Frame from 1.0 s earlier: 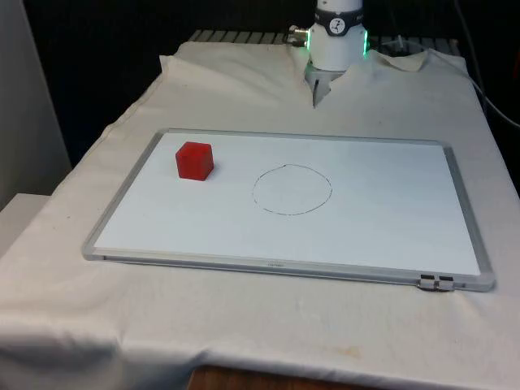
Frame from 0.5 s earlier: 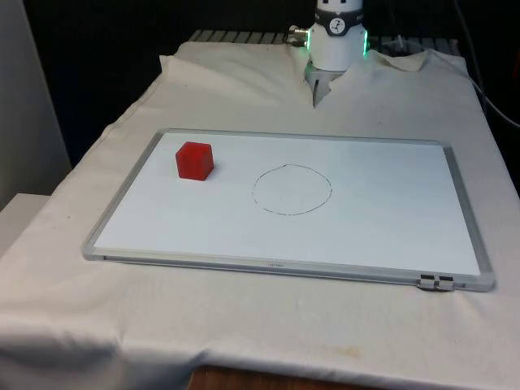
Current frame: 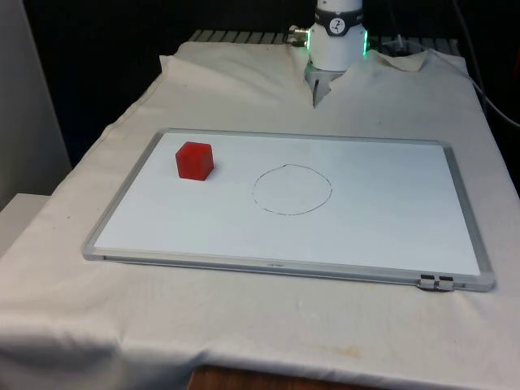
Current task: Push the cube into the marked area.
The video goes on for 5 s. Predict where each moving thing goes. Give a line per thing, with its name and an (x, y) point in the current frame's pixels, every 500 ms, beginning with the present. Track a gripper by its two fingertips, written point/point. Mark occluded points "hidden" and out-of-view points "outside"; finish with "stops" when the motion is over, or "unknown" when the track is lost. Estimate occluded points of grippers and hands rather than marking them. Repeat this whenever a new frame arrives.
red cube: (195, 161) (195, 161) (195, 161) (195, 161) (195, 161) (195, 161) (195, 161) (195, 161) (199, 161) (217, 162) (236, 162)
black gripper: outside outside outside (214, 32)/(216, 29) (198, 62)/(201, 59) (183, 92)/(186, 89) (170, 121)/(174, 118) (170, 143)/(173, 140) (176, 156)/(180, 152) (197, 157)/(200, 154) (217, 159)/(220, 156)

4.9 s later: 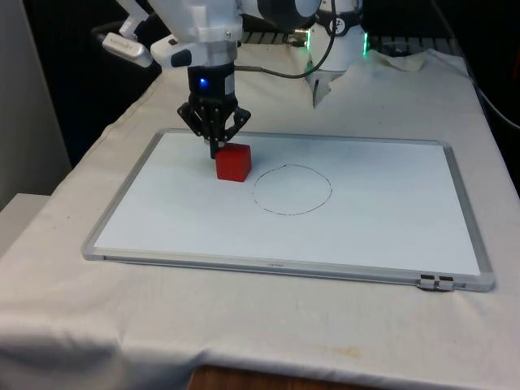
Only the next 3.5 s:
red cube: (233, 162) (249, 165) (264, 169) (278, 172) (290, 175) (299, 177) stops
black gripper: (214, 158)/(217, 155) (228, 164)/(232, 160) (243, 169)/(246, 165) (255, 172)/(258, 169) (265, 175)/(268, 172) (273, 175)/(275, 171) (274, 160)/(276, 156) (280, 153)/(281, 149)

